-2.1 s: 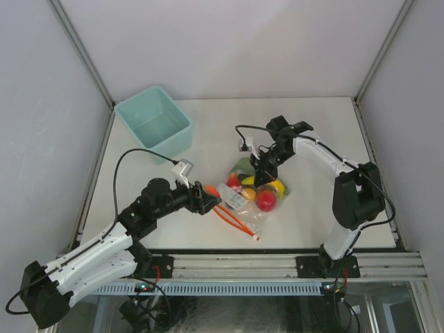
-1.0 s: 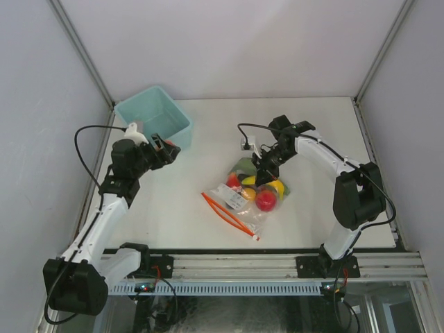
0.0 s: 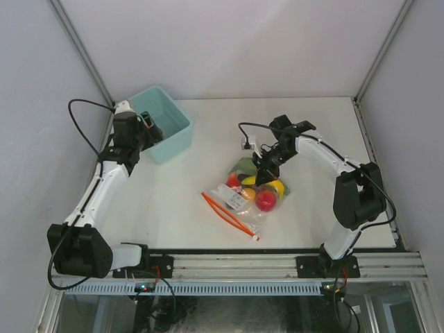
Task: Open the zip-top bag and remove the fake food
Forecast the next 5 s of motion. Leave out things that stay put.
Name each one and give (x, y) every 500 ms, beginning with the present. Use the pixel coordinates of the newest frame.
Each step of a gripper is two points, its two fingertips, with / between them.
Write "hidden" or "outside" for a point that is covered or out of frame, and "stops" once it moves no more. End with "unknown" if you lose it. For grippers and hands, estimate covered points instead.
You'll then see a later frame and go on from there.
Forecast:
orange-pink fake peach: (153, 135) hidden (155, 140) (160, 144) hidden hidden (157, 144) stops
robot's left gripper: (143, 140)/(159, 132) (138, 136)/(154, 127) (137, 134)/(157, 124) (128, 135)/(149, 122) (141, 140)/(158, 129) (156, 143)/(174, 143) (181, 157)/(194, 161) (197, 169)/(211, 179) (205, 187)/(219, 204) (216, 198)/(225, 211) (218, 205)/(224, 211)
robot's right gripper: (256, 185)/(256, 185) (256, 185)/(256, 185) (257, 185)/(257, 184) (257, 184)/(257, 184) (257, 184)/(257, 183) (256, 183)/(256, 183) (257, 180)/(257, 180) (250, 187)/(248, 179) (252, 197)/(246, 186) (250, 197)/(243, 186) (243, 198)/(237, 189)

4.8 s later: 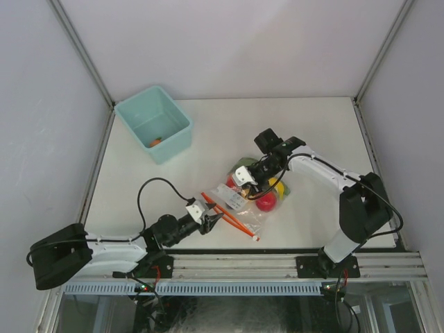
clear zip-top bag with orange zipper: (248, 198) (248, 198) (248, 198) (249, 198) (250, 198) (250, 198) (251, 197) (252, 195) (254, 192) stops
dark fake plum: (231, 203) (231, 203) (231, 203) (231, 203) (231, 203) (230, 204) (229, 205) (227, 207) (225, 208) (217, 195) (195, 165)
red fake apple: (265, 201) (265, 201) (265, 201) (265, 201) (265, 202) (263, 202) (265, 201) (267, 198) (271, 196) stops
yellow fake banana: (266, 184) (266, 184) (266, 184) (266, 184) (266, 185) (266, 186) (268, 185) (270, 183) (274, 180) stops
small yellow-orange fake fruit: (248, 194) (248, 194) (249, 195) (249, 196) (249, 197) (247, 197) (249, 194) (252, 191) (257, 187) stops
red-orange fake fruit piece: (233, 181) hidden hidden hidden hidden (231, 185) (233, 182) (236, 179) (241, 174) (244, 172) (244, 171)
green fake leafy vegetable: (259, 175) (259, 175) (259, 175) (260, 175) (260, 176) (260, 176) (263, 175) (268, 174) (272, 172) stops
robot's left gripper: (217, 204)/(223, 212) (223, 212)/(225, 216) (219, 215)/(222, 219) (223, 206)/(229, 213) (221, 201)/(232, 212) (220, 194)/(236, 208) (223, 195)/(236, 206) (224, 198)/(236, 208) (224, 205)/(234, 213) (216, 197)/(225, 201) (194, 166)/(204, 166)
robot's right gripper: (244, 197)/(238, 187) (241, 200)/(236, 193) (239, 199)/(236, 193) (240, 201)/(237, 196) (239, 202)/(236, 197) (237, 202)/(235, 199) (237, 203)/(235, 201) (239, 199)/(238, 197) (248, 188)/(247, 185) (250, 184)/(249, 178) (250, 182)/(249, 176)

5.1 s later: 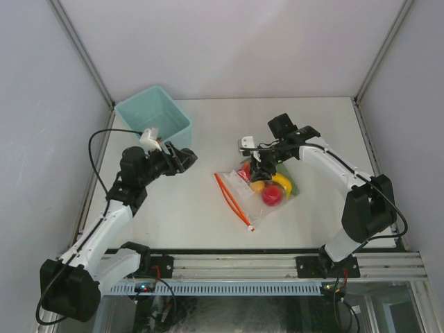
orange-pink fake peach: (156, 145) hidden (156, 145) (156, 145) (156, 145) (156, 145) (158, 142) (166, 140) (170, 139) hidden hidden
dark fake plum: (187, 155) (174, 140) (163, 131) (156, 126) (152, 125) (151, 126) (164, 129) (160, 126) (153, 127) (147, 128) (145, 127)
robot's left gripper: (185, 158)/(196, 157) (167, 142)/(179, 137) (154, 132)/(168, 125) (148, 128)/(162, 120) (144, 129)/(158, 121) (144, 130)/(158, 124) (136, 133)/(157, 123) (130, 132)/(151, 120) (145, 133)/(163, 125) (179, 145)/(194, 148) (205, 174)/(219, 186)
robot's right gripper: (250, 181)/(249, 174) (251, 179)/(250, 173) (251, 179)/(250, 172) (252, 177)/(252, 171) (253, 177)/(253, 171) (254, 177)/(253, 170) (254, 176)/(254, 169) (254, 174)/(254, 167) (258, 182)/(256, 173) (270, 184)/(266, 172) (276, 194)/(271, 179)

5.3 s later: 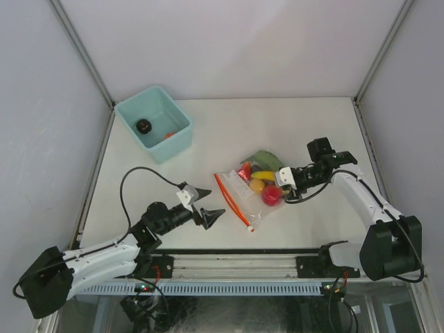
red fake apple: (272, 195) (272, 195) (272, 195) (270, 196) (267, 197) (264, 199) (261, 201) (258, 203) (254, 204) (249, 204) (246, 203)
yellow fake banana: (275, 180) (275, 180) (275, 180) (274, 181) (272, 182) (271, 183) (270, 184) (268, 186) (266, 188) (263, 188) (261, 188)
red-orange fake fruit piece: (244, 171) (244, 171) (244, 171) (244, 171) (243, 171) (243, 171) (242, 172) (241, 172) (238, 173) (235, 173) (233, 172)
green fake leafy vegetable: (275, 169) (275, 169) (275, 169) (274, 169) (273, 169) (273, 169) (272, 171) (271, 172) (268, 174) (264, 176) (263, 176)
robot's left gripper: (212, 191)/(225, 208) (220, 204)/(225, 214) (227, 197)/(232, 205) (232, 199)/(236, 205) (232, 201)/(235, 205) (230, 204)/(232, 207) (234, 201)/(237, 205) (241, 196)/(247, 208) (242, 196)/(250, 214) (245, 193)/(255, 212) (246, 192)/(255, 209)
robot's right gripper: (277, 198)/(273, 184) (278, 194)/(275, 182) (279, 195)/(276, 183) (278, 198)/(274, 187) (277, 199)/(274, 189) (276, 200)/(272, 191) (273, 200)/(270, 194) (268, 202)/(267, 200) (264, 203)/(263, 200) (258, 203)/(258, 202) (256, 203)/(256, 202)

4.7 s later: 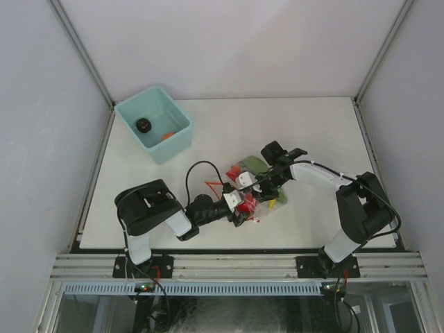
clear zip-top bag with orange zipper: (250, 189) (250, 189) (247, 188) (246, 187) (245, 187) (245, 187) (245, 187) (244, 188) (242, 190) stops
red fake apple: (246, 203) (246, 202) (241, 203) (236, 201) (233, 200) (231, 198) (227, 197) (218, 198) (207, 196) (194, 177) (177, 154)
robot's left gripper: (246, 192)/(255, 211) (245, 192)/(255, 208) (238, 193)/(249, 207) (233, 192)/(246, 205) (230, 190)/(243, 203) (230, 190)/(243, 202) (227, 189)/(241, 199) (213, 194)/(227, 199) (201, 191)/(216, 193) (187, 170)/(202, 170) (169, 148)/(184, 145)

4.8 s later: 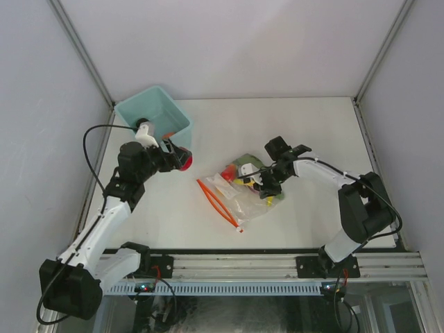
red fake apple: (182, 160) (167, 144) (154, 131) (153, 129) (151, 127) (152, 134) (155, 134) (158, 125) (159, 120) stops
robot's left gripper: (175, 155)/(190, 153) (157, 139)/(173, 132) (142, 130)/(158, 119) (136, 128)/(153, 118) (139, 126)/(157, 119) (141, 130)/(159, 126) (136, 128)/(158, 123) (135, 118)/(159, 111) (159, 135)/(178, 134) (186, 154)/(200, 160) (202, 170)/(212, 176)
robot's right gripper: (261, 197)/(261, 196) (261, 196)/(261, 194) (262, 195)/(262, 194) (262, 195)/(262, 194) (262, 195)/(262, 194) (263, 195)/(262, 193) (263, 194)/(262, 191) (263, 189)/(262, 186) (262, 186)/(261, 179) (258, 181)/(257, 170) (260, 182)/(259, 170)

